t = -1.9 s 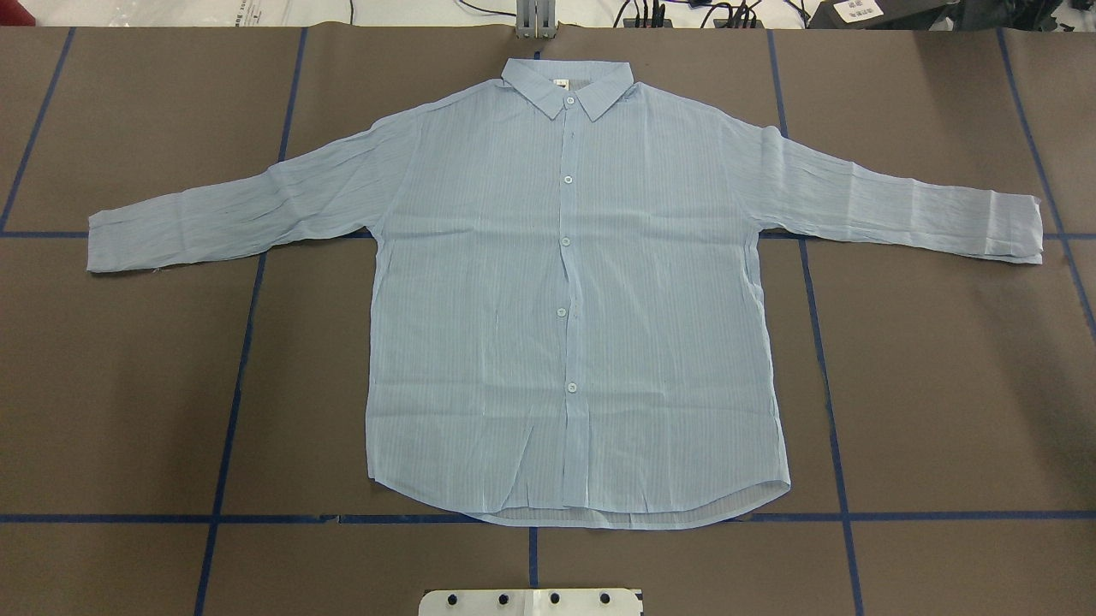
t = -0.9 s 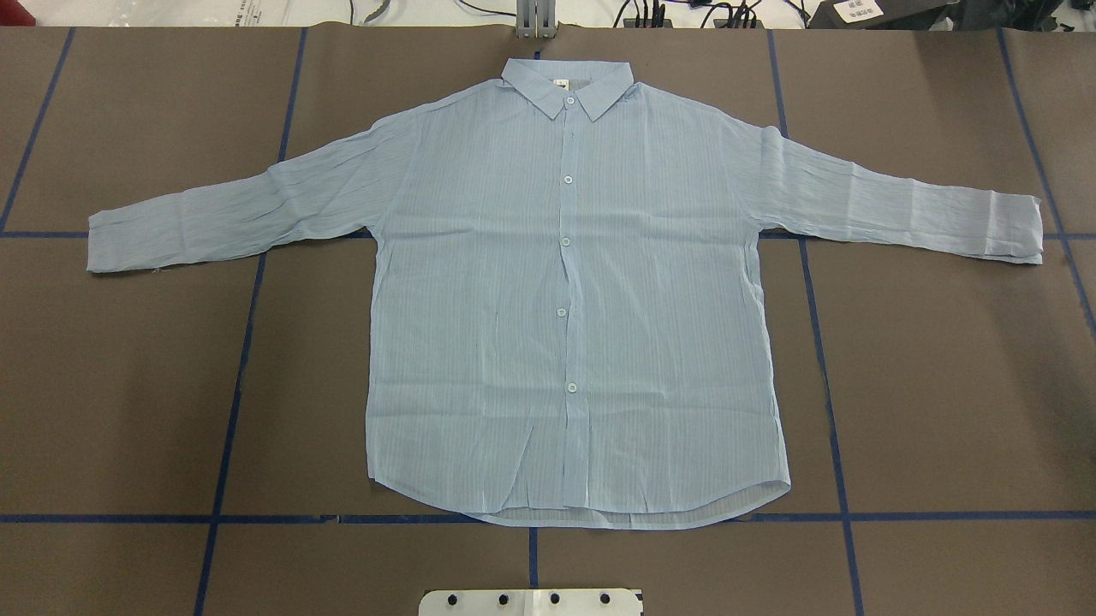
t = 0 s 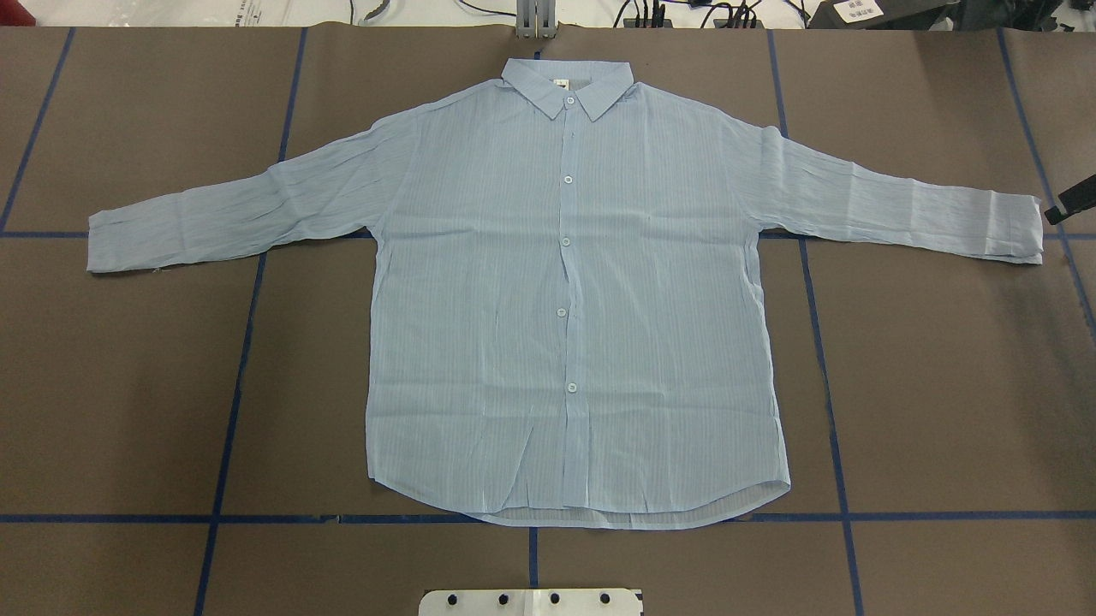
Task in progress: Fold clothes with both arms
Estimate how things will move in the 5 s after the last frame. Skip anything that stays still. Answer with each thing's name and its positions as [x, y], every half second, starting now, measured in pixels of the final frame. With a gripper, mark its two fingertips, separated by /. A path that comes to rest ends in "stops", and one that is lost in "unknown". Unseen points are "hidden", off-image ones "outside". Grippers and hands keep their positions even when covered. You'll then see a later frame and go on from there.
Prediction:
light blue button-up shirt: [567, 291] [567, 291] [567, 291] [567, 291] [567, 291] [567, 291] [567, 291] [564, 291] [550, 292] [542, 294] [536, 296]
robot's right gripper: [1050, 218]/outside [1013, 195]/[1066, 187] [1008, 206]/[1060, 201] [1008, 218]/[1057, 214] [1009, 226]/[1040, 223] [1009, 218]/[1033, 216] [1016, 210]/[1017, 210] [974, 177]/[975, 177] [814, 176]/[815, 176] [642, 155]/[643, 156] [551, 160]/[552, 161]

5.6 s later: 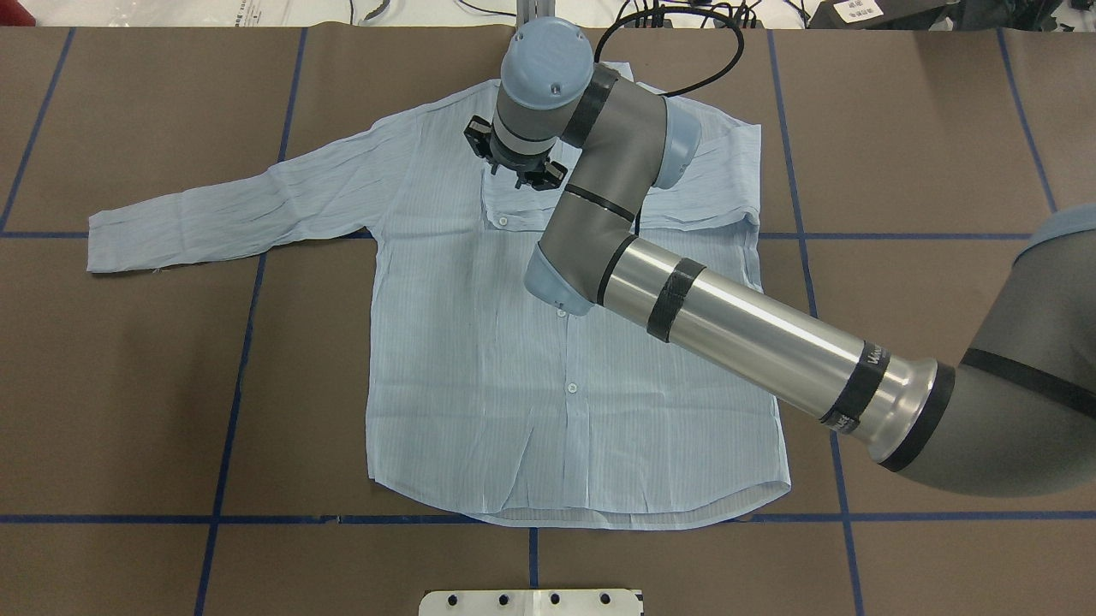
light blue button-up shirt: [529, 298] [529, 298] [529, 298] [529, 298] [532, 298] [534, 298] [549, 299] [563, 302] stops
robot's left gripper: outside [16, 215]/[72, 225] [71, 214]/[122, 222] [94, 219]/[136, 227] [113, 221]/[128, 224] [152, 202]/[153, 202] [296, 172]/[297, 172] [506, 176]/[508, 175] [593, 200]/[620, 182] [597, 222]/[657, 180] [495, 257]/[553, 221]
robot's right gripper: [497, 170]/[517, 181] [444, 150]/[499, 184] [451, 150]/[506, 185] [457, 154]/[513, 189] [461, 155]/[516, 190] [489, 158]/[542, 191] [641, 155]/[696, 183] [741, 167]/[794, 192] [765, 178]/[818, 203] [761, 202]/[813, 232] [777, 321]/[831, 356]

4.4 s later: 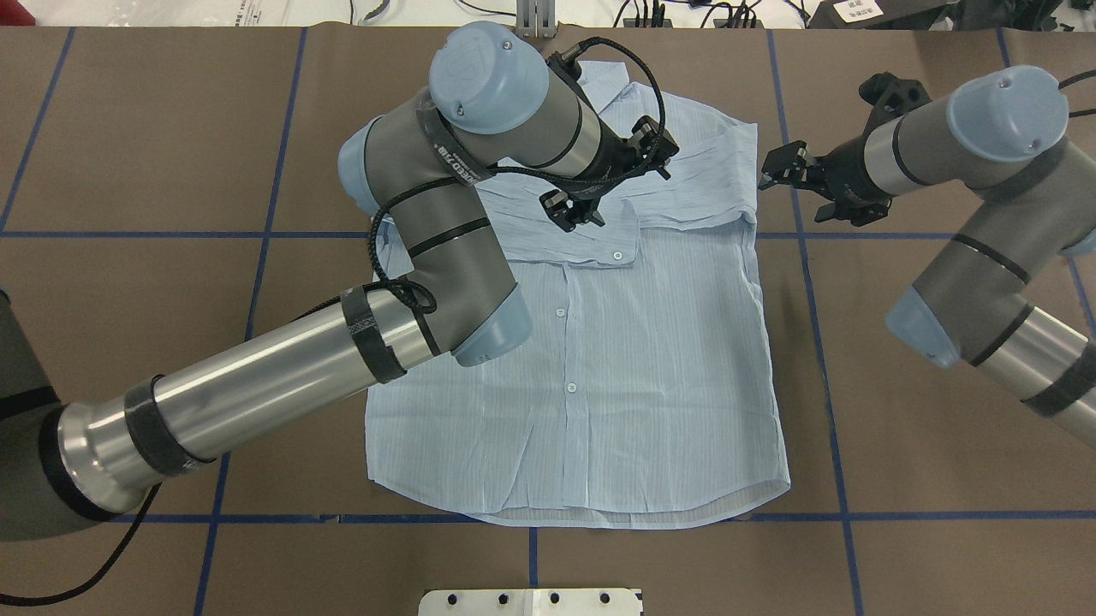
robot's left gripper: [599, 217]/[659, 175] [512, 257]/[570, 219] [451, 240]/[509, 209] [438, 234]/[497, 202] [431, 237]/[490, 205] [431, 238]/[489, 206] [430, 238]/[488, 206] [394, 285]/[450, 256] [333, 420]/[390, 398] [340, 474]/[392, 456] [357, 481]/[398, 466]
robot's right gripper: [763, 190]/[815, 219] [769, 300]/[823, 335] [793, 417]/[849, 456] [752, 451]/[807, 487] [736, 449]/[786, 481] [756, 452]/[801, 480] [775, 465]/[782, 469] [783, 463]/[783, 463] stops

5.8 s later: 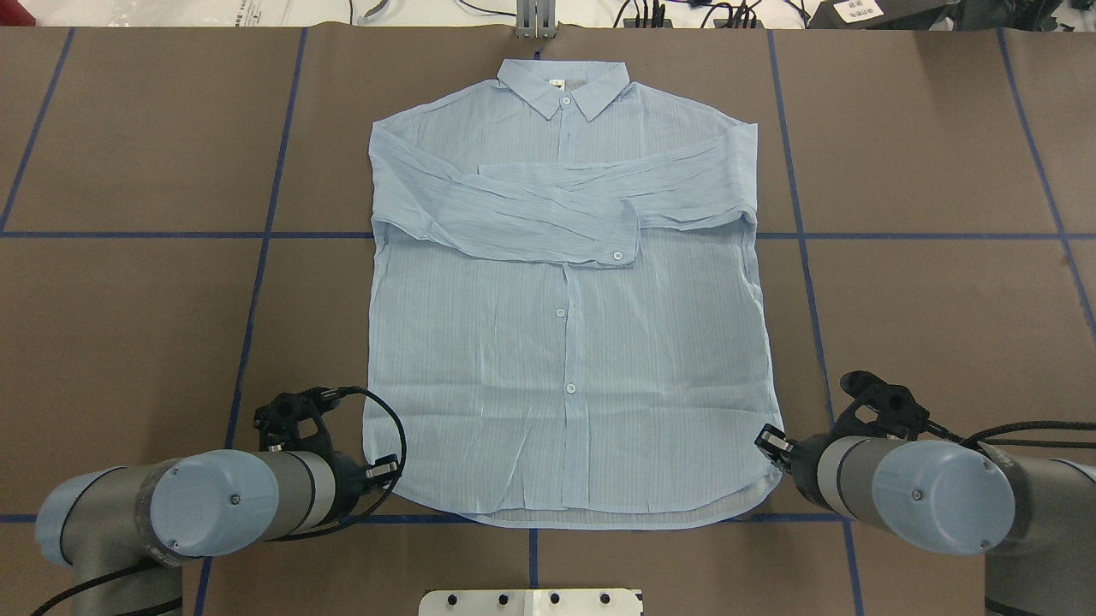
light blue button-up shirt: [569, 303] [569, 304] [575, 339] [577, 337] [569, 267] [567, 244] [565, 237] [563, 231] stops
robot's left gripper: [378, 477]/[382, 475] [379, 467]/[380, 467] [385, 493]/[386, 493] [384, 418]/[385, 418] [371, 256]/[372, 255] [387, 182]/[388, 182] [390, 165]/[390, 165] [380, 168]/[380, 167] [371, 168]/[378, 165] [356, 167]/[386, 152] [357, 165]/[386, 150]
robot's right gripper: [778, 458]/[778, 459] [777, 458]/[778, 458] [802, 498]/[803, 498] [814, 429]/[814, 430] [785, 278]/[785, 279] [764, 191]/[764, 191] [744, 151]/[744, 151] [736, 139]/[736, 139] [729, 139]/[739, 147] [726, 166]/[767, 201] [724, 219]/[769, 257]

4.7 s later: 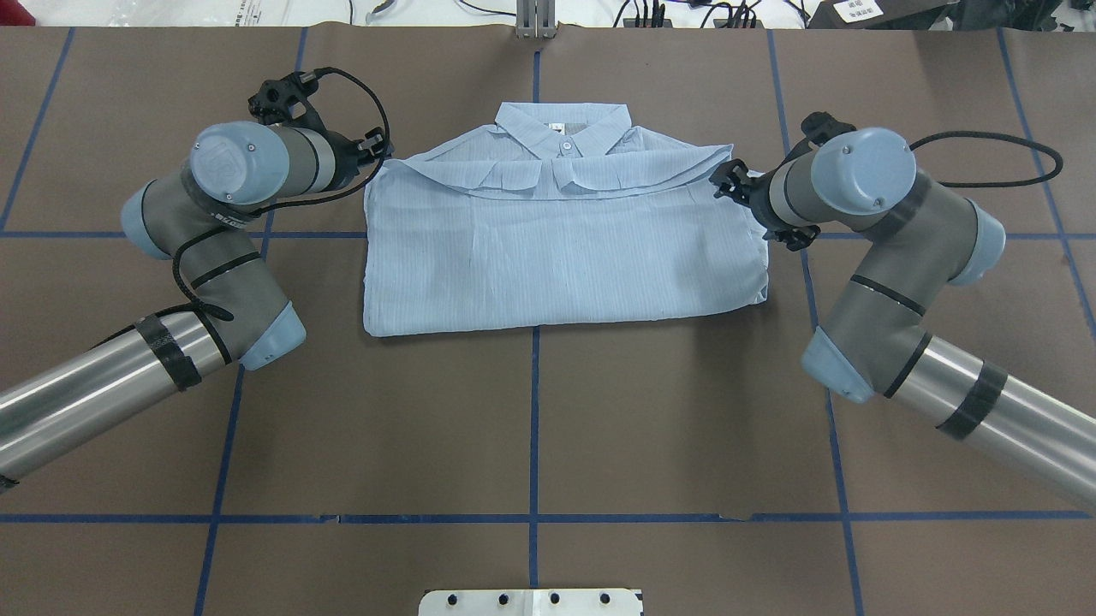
light blue button-up shirt: [563, 228] [563, 228] [563, 229] [570, 239] [602, 292] [630, 351] [641, 391] [647, 412] stops
robot's left gripper: [357, 166]/[386, 151] [356, 166]/[386, 150] [357, 166]/[386, 151] [361, 165]/[391, 149] [371, 164]/[402, 147] [386, 181]/[417, 163] [410, 248]/[442, 225] [417, 319]/[455, 290] [414, 341]/[456, 310] [418, 356]/[459, 328] [419, 355]/[454, 332]
robot's right gripper: [722, 193]/[766, 231] [725, 226]/[769, 263] [744, 253]/[756, 263] [775, 314]/[775, 314] [781, 412]/[781, 412] [760, 609]/[760, 609] [744, 586]/outside [772, 372]/[829, 424] [783, 334]/[839, 382] stops

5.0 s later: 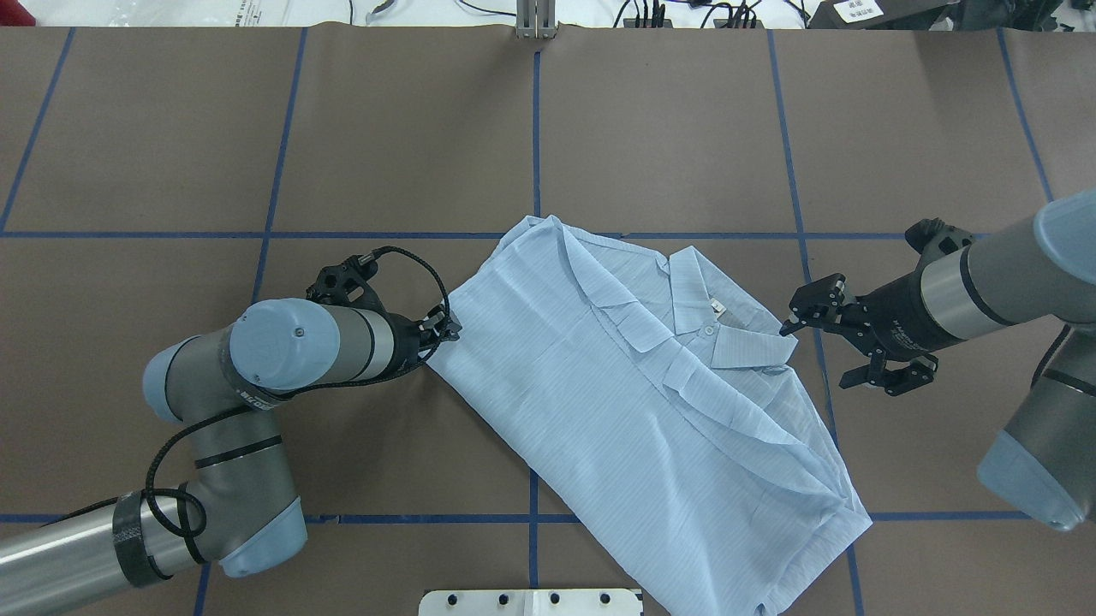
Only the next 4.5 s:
light blue button-up shirt: [647, 412] [612, 389] [577, 366] [541, 326] [526, 308] stops
robot's left gripper: [419, 356]/[454, 332] [426, 330]/[435, 324] [405, 206]/[405, 206] [415, 118]/[416, 117] [381, 143]/[412, 129] [341, 171]/[392, 149] [335, 175]/[386, 153] stops
robot's right gripper: [784, 332]/[839, 379] [779, 329]/[833, 376] [778, 329]/[833, 376] [748, 320]/[802, 366] [632, 328]/[686, 366] [574, 385]/[640, 399] [559, 422]/[623, 408] [568, 429]/[629, 408] [609, 420]/[668, 397] [711, 433]/[772, 408]

